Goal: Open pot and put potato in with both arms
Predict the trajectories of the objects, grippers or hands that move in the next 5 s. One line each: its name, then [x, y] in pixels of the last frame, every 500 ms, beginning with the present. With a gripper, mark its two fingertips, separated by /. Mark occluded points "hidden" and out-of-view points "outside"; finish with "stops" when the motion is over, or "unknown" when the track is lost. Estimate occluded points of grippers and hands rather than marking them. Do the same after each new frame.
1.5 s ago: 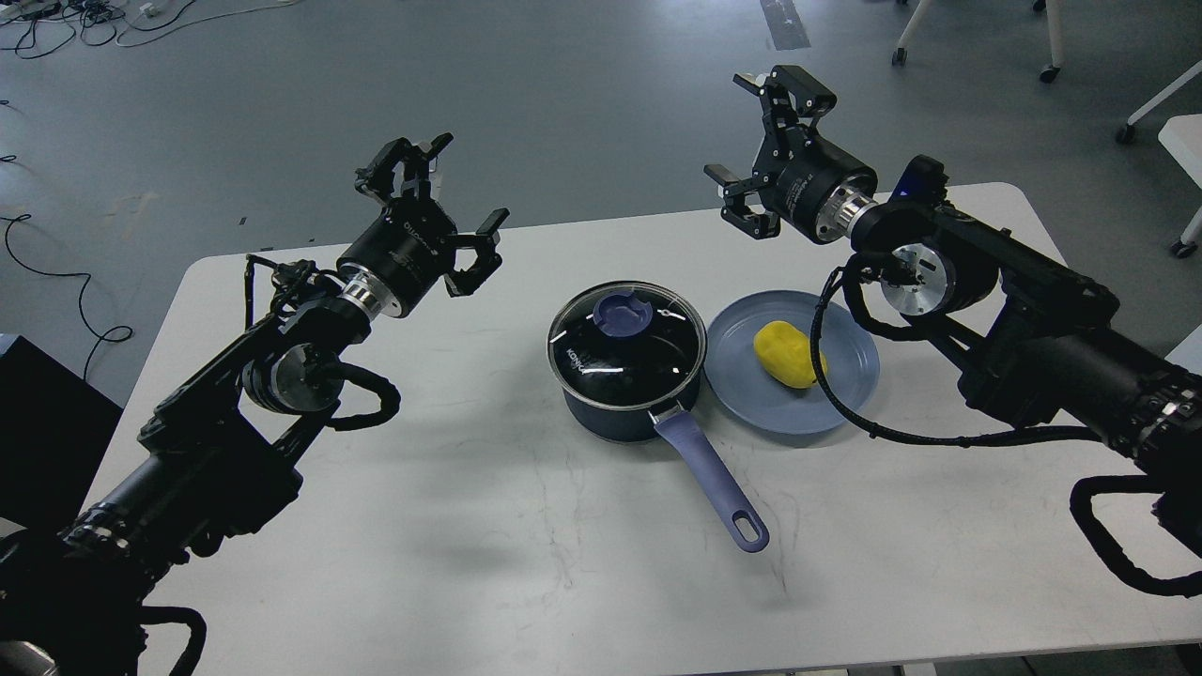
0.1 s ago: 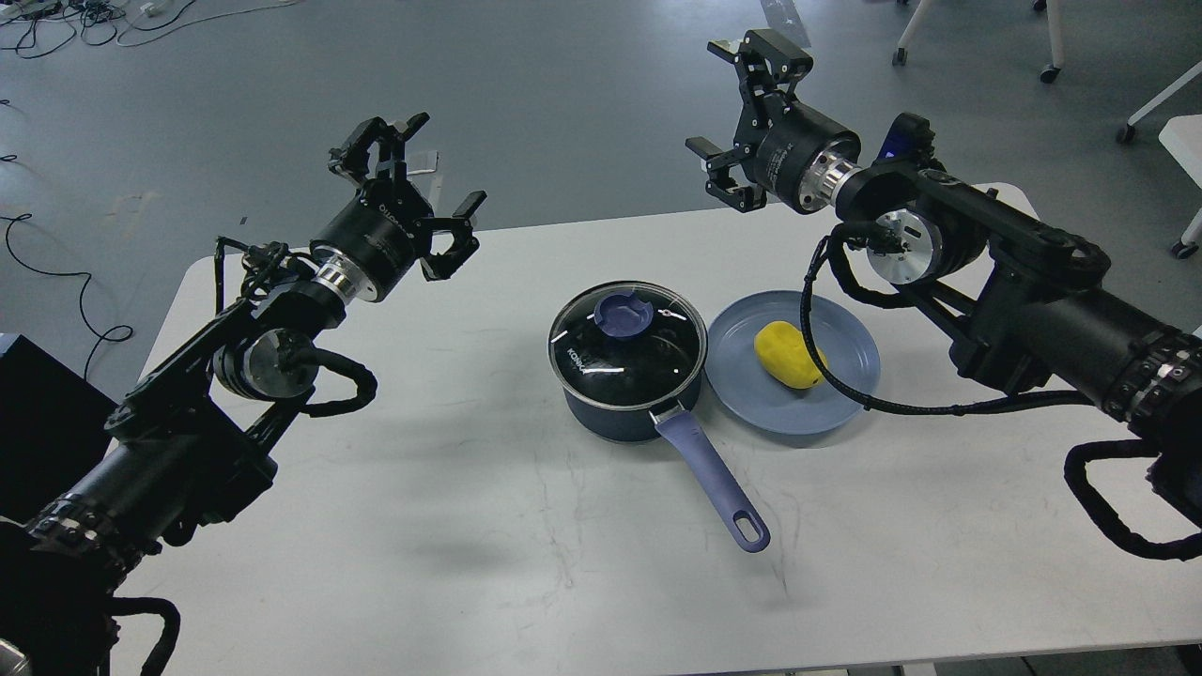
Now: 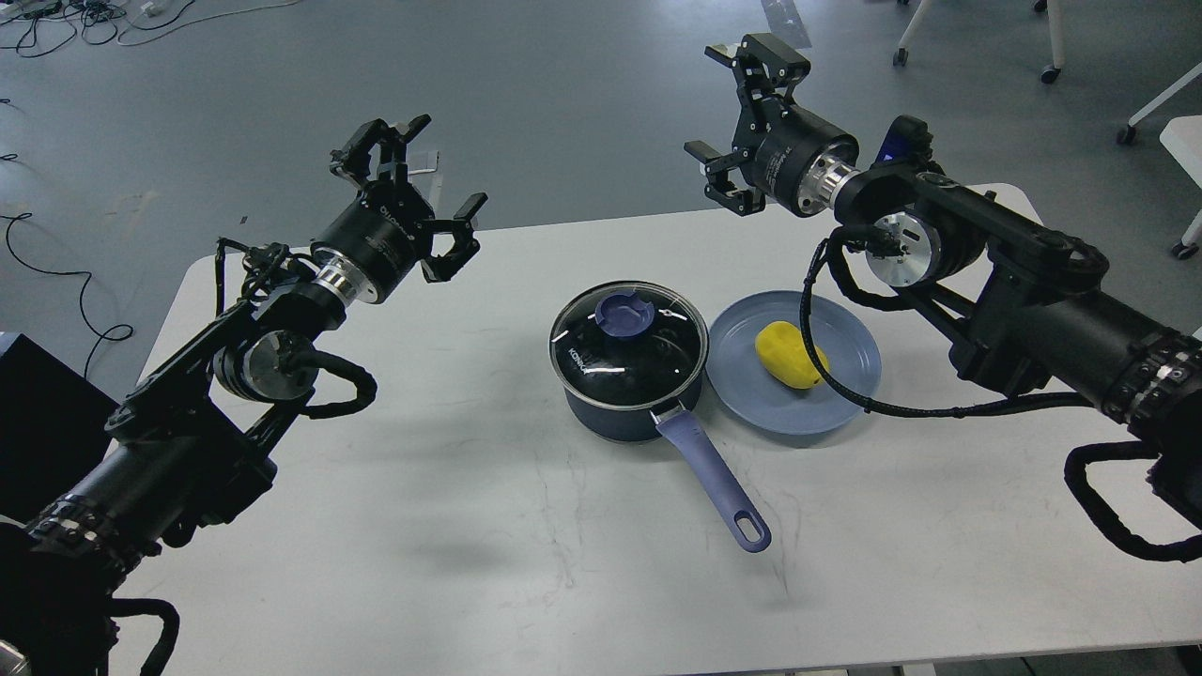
glass lid with blue knob: [627, 344] [627, 344] [627, 344] [627, 344] [627, 344] [628, 344] [629, 344] [631, 344] [629, 340] [635, 309] [558, 315]
robot's left gripper: [424, 118]/[480, 187] [434, 113]/[488, 184] outside/[485, 73] [685, 183]/[628, 156] [700, 317]/[657, 250] [686, 325]/[642, 262] [675, 352]/[633, 290] [655, 334]/[631, 304] [648, 328]/[632, 308] [651, 295]/[635, 275] [569, 238]/[552, 218]
robot's right gripper: [705, 50]/[684, 139] [701, 58]/[681, 146] [753, 50]/[727, 138] [885, 57]/[844, 139] [904, 63]/[862, 144] [915, 64]/[873, 145] [917, 74]/[876, 154] [920, 82]/[879, 161] [921, 98]/[881, 175] stops

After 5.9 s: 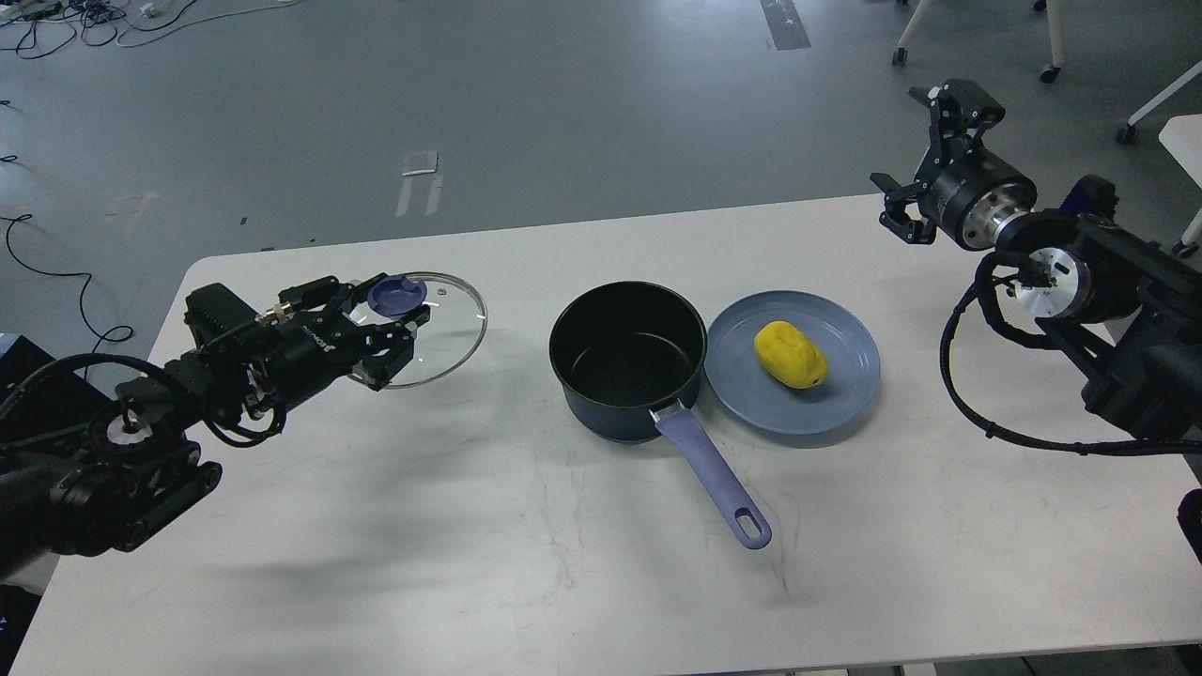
glass lid with blue knob: [417, 329] [412, 347] [419, 359] [424, 376] [418, 406] [411, 417] [402, 414] stops
robot's left gripper: [433, 305]/[414, 291] [415, 333]/[396, 320] [421, 338]/[402, 325] [437, 358]/[418, 345] [437, 393]/[401, 368] [437, 422]/[385, 388] [412, 368]/[358, 336] [384, 251]/[325, 233] [287, 10]/[271, 65] [359, 17]/[409, 102] [374, 65]/[432, 146]
robot's right gripper: [910, 91]/[872, 169] [911, 80]/[872, 160] [911, 79]/[873, 159] [912, 59]/[872, 141] [914, 61]/[874, 142] [923, 55]/[885, 138] [929, 41]/[889, 125] [932, 38]/[892, 123] [930, 28]/[890, 114] [889, 6]/[860, 95] [790, 28]/[824, 82]

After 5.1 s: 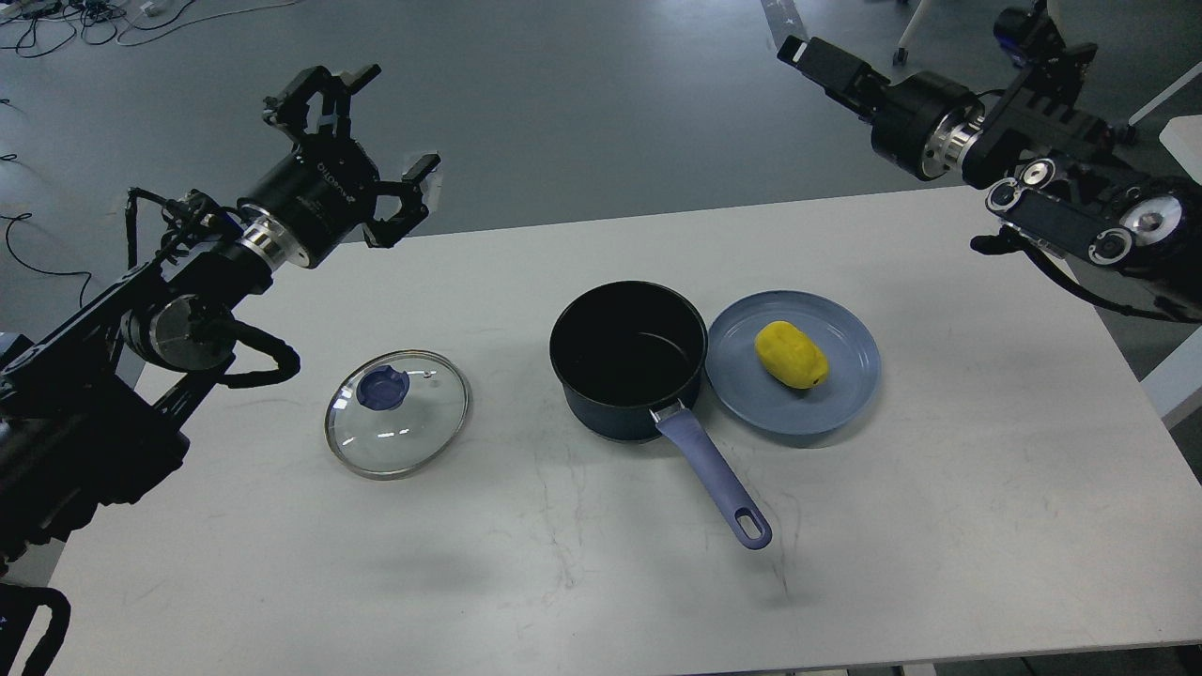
yellow potato: [791, 355] [791, 355] [791, 355] [791, 355] [789, 321] [789, 273] [712, 210] [634, 195] [626, 244] [619, 294] [625, 330]
robot's left gripper: [374, 67]/[432, 148] [369, 72]/[428, 152] [361, 88]/[419, 167] [347, 95]/[404, 172] [323, 98]/[382, 176] [325, 97]/[383, 175] [327, 95]/[386, 173] [325, 95]/[384, 172] stops
robot's right gripper: [773, 69]/[821, 97] [763, 197]/[820, 181] [738, 291]/[790, 273] [748, 343]/[789, 330] [742, 365]/[757, 358] [756, 288]/[771, 280] [710, 187]/[726, 177] [599, 213]/[613, 199] [569, 266]/[587, 245] [570, 298]/[617, 253] [609, 74]/[660, 101]

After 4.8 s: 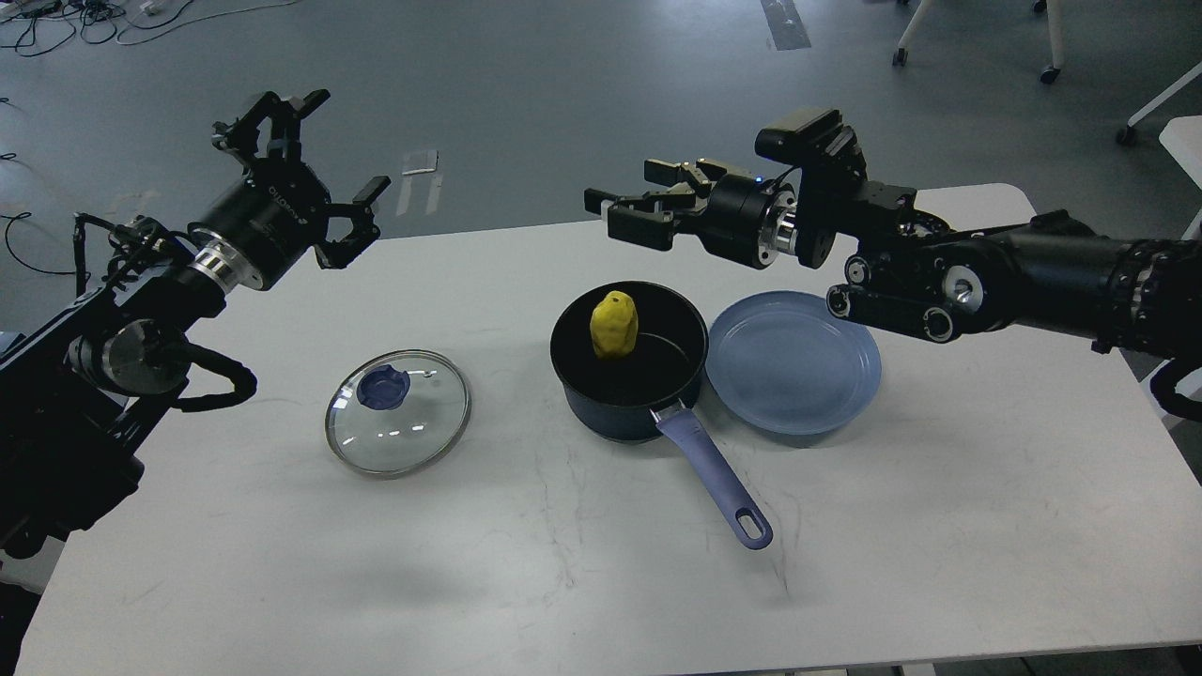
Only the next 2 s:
yellow potato: [614, 325] [659, 364] [665, 375] stops
robot's left gripper: [323, 92]/[383, 170] [347, 90]/[407, 167] [379, 146]/[434, 217] [367, 143]/[424, 214] [352, 115]/[411, 188]
robot's right gripper: [587, 199]/[642, 174] outside/[686, 80] [719, 63]/[701, 149] [718, 92]/[697, 175] [726, 97]/[700, 181]

